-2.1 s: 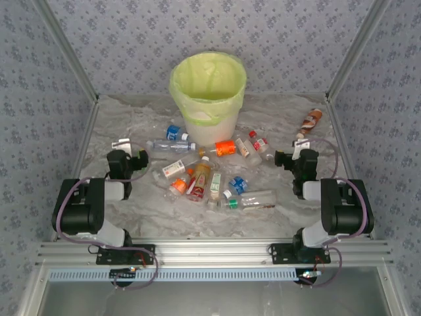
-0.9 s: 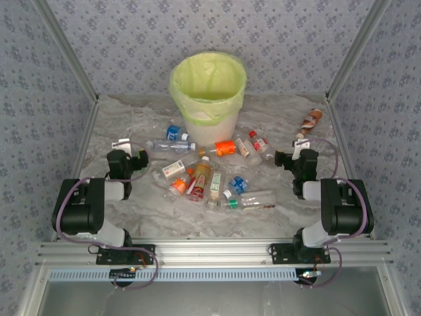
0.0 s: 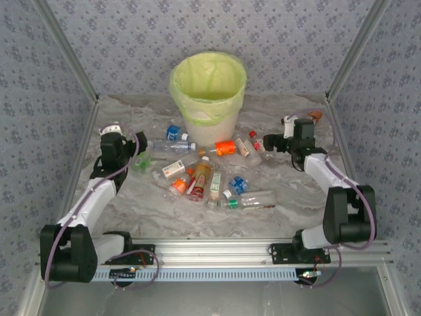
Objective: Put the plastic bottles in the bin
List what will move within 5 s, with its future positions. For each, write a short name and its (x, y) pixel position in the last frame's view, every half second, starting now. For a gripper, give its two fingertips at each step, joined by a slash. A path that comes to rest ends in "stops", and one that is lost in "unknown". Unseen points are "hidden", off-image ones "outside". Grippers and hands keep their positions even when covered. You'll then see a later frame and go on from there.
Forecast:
clear bottle with red cap and label: (262, 146) (262, 146) (264, 144) (267, 122) (253, 82) (219, 60) hidden hidden hidden hidden hidden
bottle with lime green label: (143, 159) (143, 159) (143, 159) (143, 159) (143, 159) (143, 159) (143, 159) (144, 159) (146, 159) (145, 159) (137, 150)
robot's left gripper: (117, 142)/(139, 134) (116, 150)/(136, 139) (116, 154)/(137, 142) (119, 155)/(140, 144) (120, 159)/(139, 147) (119, 161)/(139, 149) (122, 162)/(141, 151) (131, 163)/(151, 154) (134, 165)/(155, 159) (136, 166)/(150, 163) (131, 156)/(142, 154)
robot's right gripper: (267, 139)/(289, 137) (257, 149)/(275, 148) (261, 148)/(275, 147) (265, 131)/(277, 131) (250, 84)/(263, 82) (212, 72)/(225, 67) (207, 85)/(224, 79) (221, 94)/(245, 84) (251, 108)/(278, 104) (254, 109)/(281, 107) (256, 108)/(283, 107)

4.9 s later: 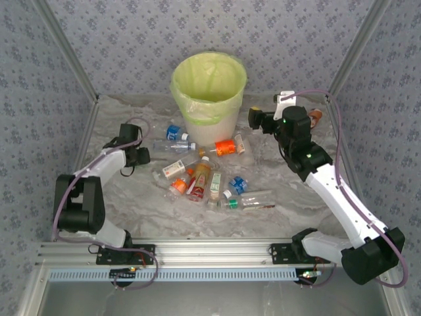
bottle with lime green label: (139, 155) (126, 134) (136, 77) (177, 60) (202, 65) (218, 82) hidden hidden hidden hidden hidden
robot's left gripper: (133, 160)/(144, 158) (123, 143)/(134, 139) (134, 89)/(145, 85) (174, 69)/(184, 68) (200, 70)/(210, 71) (207, 87)/(227, 91) (202, 82)/(224, 87) (166, 101)/(191, 106) (130, 123)/(156, 116) (119, 132)/(144, 122) (113, 136)/(137, 124)
robot's right gripper: (255, 108)/(282, 107) (265, 107)/(292, 111) (268, 112)/(294, 118) (271, 112)/(297, 119) (272, 115)/(298, 122) (279, 119)/(305, 127) (293, 128)/(316, 138) (301, 133)/(322, 143) (303, 116)/(321, 124) (300, 115)/(318, 124) (288, 116)/(306, 126)

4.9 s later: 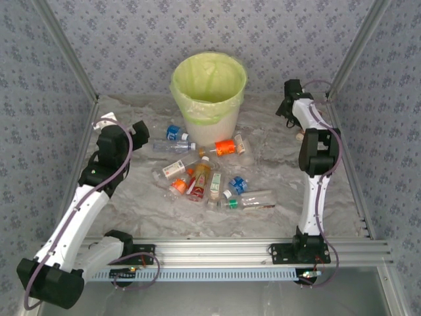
brown coffee bottle: (310, 123) (310, 123) (310, 123) (309, 117) (279, 87) (234, 63) (209, 86) hidden hidden hidden hidden
clear square bottle with white label: (176, 168) (176, 168) (176, 168) (176, 168) (176, 168) (176, 168) (176, 168) (176, 168) (176, 168) (177, 159) (178, 157)
unlabelled bluish bottle with white cap: (174, 146) (174, 146) (174, 146) (174, 146) (174, 146) (174, 146) (174, 146) (174, 146) (174, 146) (167, 142) (165, 142)
robot's left gripper: (114, 135)/(138, 124) (115, 142)/(138, 130) (115, 144)/(137, 132) (115, 146)/(137, 134) (120, 150)/(142, 138) (121, 152)/(142, 139) (120, 155)/(142, 142) (130, 151)/(152, 141) (154, 160)/(176, 157) (160, 163)/(181, 166) (163, 166)/(179, 169)
robot's right gripper: (287, 114)/(305, 124) (296, 124)/(312, 135) (297, 133)/(307, 140) (298, 136)/(304, 139) (276, 100)/(284, 103) (230, 78)/(237, 76) (210, 93)/(224, 88) (233, 97)/(259, 92) (258, 126)/(284, 125) stops

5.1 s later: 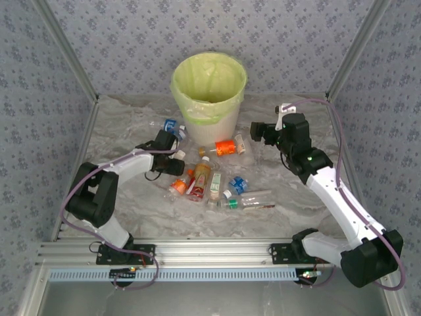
clear square bottle with white label: (178, 157) (173, 152) (161, 132) (157, 88) (195, 53) (220, 64) hidden hidden hidden hidden hidden
clear bottle with green neck band: (250, 201) (250, 201) (250, 201) (250, 201) (250, 201) (250, 201) (250, 201) (250, 201) (250, 201) (250, 201) (248, 183)
robot's left gripper: (165, 166)/(179, 169) (166, 164)/(173, 166) (159, 148)/(167, 149) (153, 97)/(162, 96) (187, 72)/(195, 73) (208, 83)/(226, 86) (207, 84)/(229, 88) (193, 90)/(215, 95) (149, 107)/(175, 105) (119, 126)/(145, 116) (118, 128)/(143, 118)
robot's right gripper: (256, 123)/(282, 124) (256, 123)/(281, 124) (257, 122)/(282, 123) (257, 121)/(282, 124) (264, 120)/(290, 122) (266, 126)/(292, 128) (262, 140)/(288, 139) (247, 189)/(262, 170) (252, 204)/(257, 181) (251, 212)/(251, 190) (251, 209)/(250, 195)

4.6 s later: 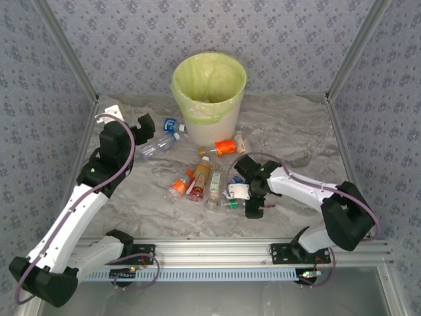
clear bottle with green neck band: (250, 201) (248, 179) (245, 157) (241, 124) (229, 63) (218, 71) (218, 93) (215, 101) stops
small bottle with orange cap and label: (179, 186) (179, 186) (179, 186) (179, 186) (179, 186) (179, 186) (179, 186) (181, 187) (182, 188) (181, 182) (177, 172)
small water bottle with blue label: (237, 184) (237, 183) (237, 182) (236, 182) (236, 182) (236, 182) (238, 182) (246, 185) (263, 188) (283, 190) (297, 193)
slim bottle with white and green label: (214, 187) (214, 187) (214, 187) (214, 187) (214, 187) (214, 187) (215, 187) (221, 189) stops
robot's left gripper: (118, 126)/(144, 116) (118, 129)/(143, 118) (115, 131)/(139, 120) (117, 138)/(141, 127) (130, 154)/(153, 146) (148, 175)/(170, 169) (157, 188)/(180, 187) (161, 191)/(182, 196) (169, 190)/(186, 196) (171, 188)/(183, 192) (168, 179)/(179, 182)
robot's right gripper: (251, 213)/(250, 191) (252, 208)/(251, 194) (251, 190)/(252, 176) (235, 130)/(244, 118) (220, 61)/(232, 56) (203, 67)/(225, 62) (218, 82)/(243, 75) (253, 102)/(280, 101) (258, 103)/(285, 104) (273, 113)/(299, 118) (288, 169)/(311, 179)

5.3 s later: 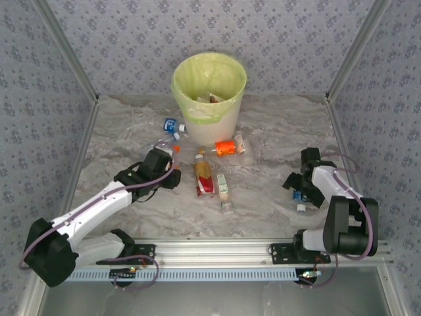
small bottle with orange cap and label: (171, 165) (167, 146) (176, 99) (189, 70) hidden hidden hidden hidden hidden hidden hidden
small water bottle with blue label: (301, 194) (298, 192) (294, 189) (288, 188) (286, 187) (283, 187) (279, 174) (274, 155) (258, 123) (234, 83) (225, 78)
robot's left gripper: (164, 173)/(176, 174) (161, 159)/(173, 160) (167, 102)/(181, 103) (184, 75)/(197, 76) (177, 81)/(202, 81) (153, 97)/(180, 96) (118, 124)/(143, 115) (121, 131)/(145, 121) (121, 134)/(145, 125) (119, 138)/(143, 129) (115, 144)/(140, 134)
robot's right gripper: (290, 189)/(311, 202) (288, 186)/(306, 198) (285, 182)/(303, 193) (278, 171)/(296, 182) (276, 173)/(293, 183) (278, 174)/(292, 181) (281, 172)/(291, 178) (277, 153)/(288, 157) (248, 81)/(259, 82) (222, 52)/(232, 54) (212, 67)/(222, 68)

